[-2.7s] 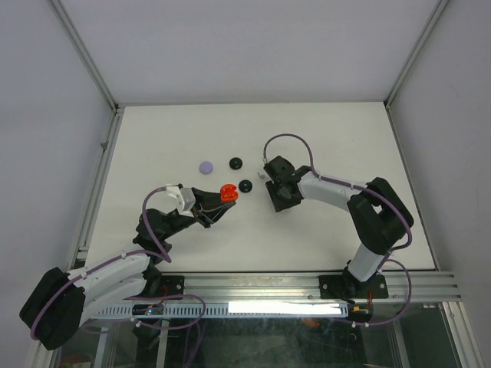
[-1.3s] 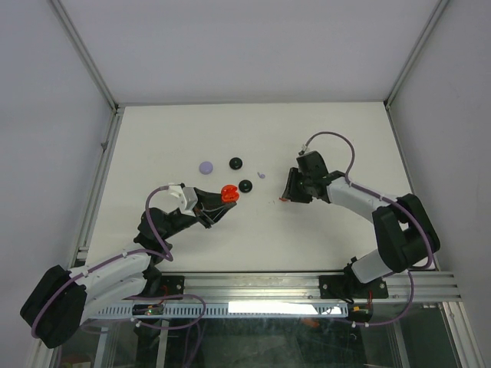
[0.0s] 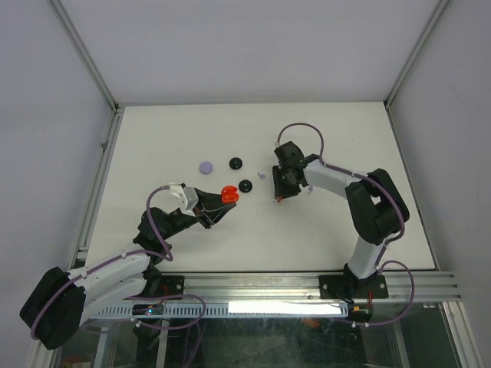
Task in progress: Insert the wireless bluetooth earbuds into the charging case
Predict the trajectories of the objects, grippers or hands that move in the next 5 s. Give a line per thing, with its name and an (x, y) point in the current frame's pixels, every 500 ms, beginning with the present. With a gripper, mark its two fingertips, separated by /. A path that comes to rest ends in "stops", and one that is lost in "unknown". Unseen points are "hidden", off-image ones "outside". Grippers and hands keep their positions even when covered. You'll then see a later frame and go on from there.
red charging case: (229, 195) (229, 195) (229, 194) (229, 194) (230, 189) (231, 185) (232, 182) (234, 181) stops
red earbud: (279, 200) (280, 200) (281, 200) (282, 199) (268, 177) (254, 170) (238, 180) stops
robot's left gripper: (233, 197)/(235, 202) (233, 197)/(235, 202) (232, 196)/(235, 202) (232, 196)/(235, 201) (233, 191)/(236, 197) (237, 186)/(239, 191) (238, 184)/(240, 190) (241, 185)/(243, 190) stops
robot's right gripper: (276, 197)/(282, 197) (277, 197)/(282, 196) (277, 197)/(280, 196) (280, 195)/(283, 194) (269, 159)/(271, 158) (250, 166)/(252, 163) (237, 177)/(238, 175) (236, 174)/(238, 172) (236, 177)/(237, 174) stops

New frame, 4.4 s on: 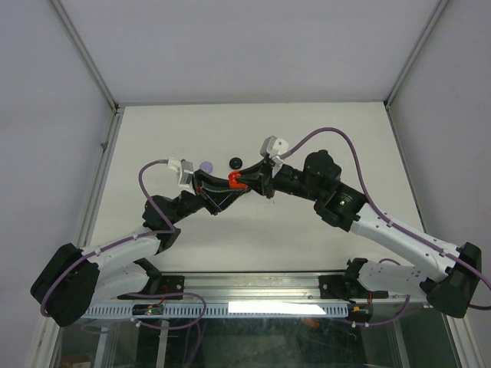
robot's left gripper: (243, 183)/(245, 188) (243, 183)/(245, 187) (243, 183)/(244, 188) (242, 185)/(244, 190) (241, 184)/(243, 189) (240, 182)/(242, 187) (241, 188)/(243, 194) (242, 191)/(244, 197) (245, 191)/(247, 197) (243, 192)/(245, 195) (234, 187)/(237, 186)
robot's right gripper: (236, 177)/(237, 174) (237, 179)/(239, 176) (236, 183)/(237, 179) (234, 196)/(239, 179) (235, 188)/(250, 165) (239, 185)/(257, 165) (247, 185)/(266, 165) (240, 194)/(248, 174) (237, 199)/(239, 183) (248, 189)/(256, 172) (263, 188)/(280, 175)

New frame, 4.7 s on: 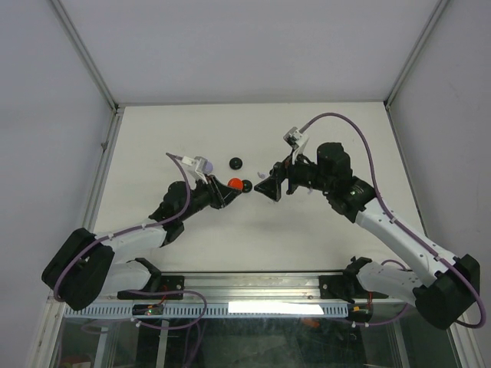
red charging case: (235, 185) (234, 179) (233, 174) (234, 175) (234, 176) (234, 176) (234, 176) hidden (234, 176) stops
lavender charging case: (206, 167) hidden hidden hidden hidden hidden hidden hidden (249, 190) (253, 193) (254, 193)
robot's left gripper: (237, 189)/(240, 190) (232, 188)/(236, 186) (230, 185)/(241, 180) (205, 178)/(224, 173) (197, 168)/(217, 165) (199, 168)/(214, 168) (203, 176)/(215, 179) (224, 183)/(231, 196) (246, 184)/(247, 199) (253, 185)/(252, 200) (256, 187)/(255, 202)
robot's right gripper: (255, 187)/(269, 172) (264, 186)/(282, 172) (266, 187)/(284, 173) (266, 187)/(284, 173) (266, 187)/(284, 173) (266, 187)/(284, 173) (264, 187)/(283, 175) (265, 180)/(282, 174) (258, 184)/(269, 179) (252, 192)/(259, 187) (253, 195)/(256, 191)

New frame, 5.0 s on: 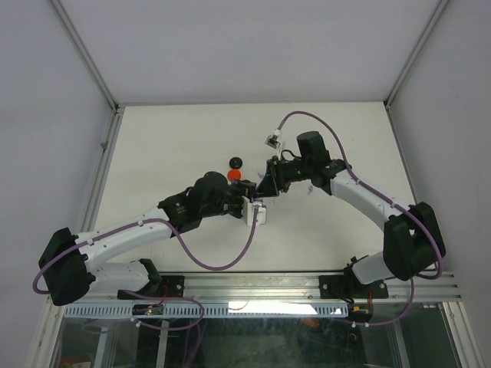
lavender charging case: (254, 193) (254, 191) (260, 182) (260, 177) (259, 178) (259, 180) (259, 182) (261, 185) (263, 188) (261, 186) (259, 186)
robot's left gripper: (256, 187)/(256, 202) (253, 181)/(256, 205) (236, 178)/(249, 197) (245, 175)/(252, 187) (254, 178)/(256, 186) (256, 180)/(257, 182) (252, 181)/(253, 184) (258, 184)/(259, 186) (260, 187)/(260, 190) stops
robot's right gripper: (253, 195)/(256, 192) (256, 195)/(257, 193) (262, 185)/(263, 182) (262, 179)/(262, 176) (260, 180)/(260, 177) (259, 181)/(260, 178) (262, 185)/(264, 172) (259, 187)/(259, 175) (259, 185)/(259, 182) (257, 185)/(257, 182) (255, 184)/(255, 180)

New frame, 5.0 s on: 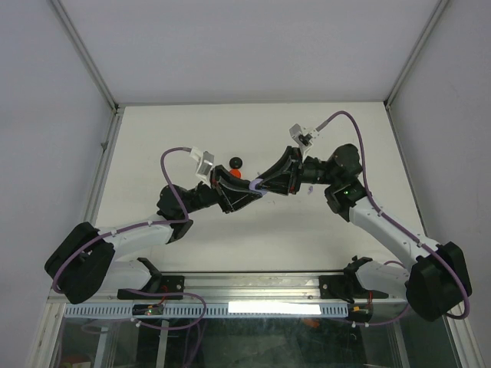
lavender charging case: (259, 186) (259, 185) (259, 187) (257, 195) (253, 197) (242, 199) (235, 196) (236, 197) (240, 198) (242, 198) (245, 197)
robot's left gripper: (261, 188)/(262, 193) (261, 187)/(262, 191) (261, 188)/(262, 194) (257, 195)/(258, 201) (255, 200)/(256, 206) (237, 200)/(240, 205) (231, 197)/(235, 200) (238, 203)/(241, 206) (241, 202)/(243, 205) stops
robot's right gripper: (255, 184)/(255, 180) (255, 182)/(255, 179) (255, 185)/(255, 181) (255, 190)/(255, 184) (255, 187)/(256, 180) (259, 176)/(266, 171) (285, 175)/(296, 173) (307, 182)/(316, 182) (308, 185)/(316, 186) (309, 188)/(315, 188) (311, 189)/(314, 189)

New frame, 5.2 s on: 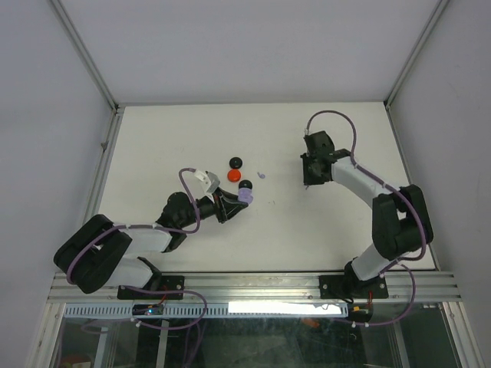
lavender charging case: (245, 195) (249, 190) (252, 185) (251, 183) (250, 184) (250, 184) (250, 184) (250, 184) (248, 181) (248, 179) (249, 177)
lavender earbud: (307, 186) (279, 179) (259, 179) (253, 182) (252, 182) (251, 182) (250, 182) (249, 182) (248, 182) (247, 181) hidden
robot's left gripper: (245, 199)/(248, 203) (249, 191)/(252, 195) (253, 188)/(256, 192) (253, 186)/(255, 191) (253, 186)/(255, 190) (252, 187)/(254, 191) (252, 187)/(254, 191) (252, 187)/(254, 191) (250, 183)/(252, 187) (249, 182)/(251, 186) (251, 179)/(254, 184)
robot's right gripper: (306, 183)/(309, 182) (277, 165)/(279, 164) (259, 175)/(261, 173) (253, 178)/(255, 176) (249, 178)/(252, 176) (250, 179)/(252, 177) (248, 180)/(250, 177) stops

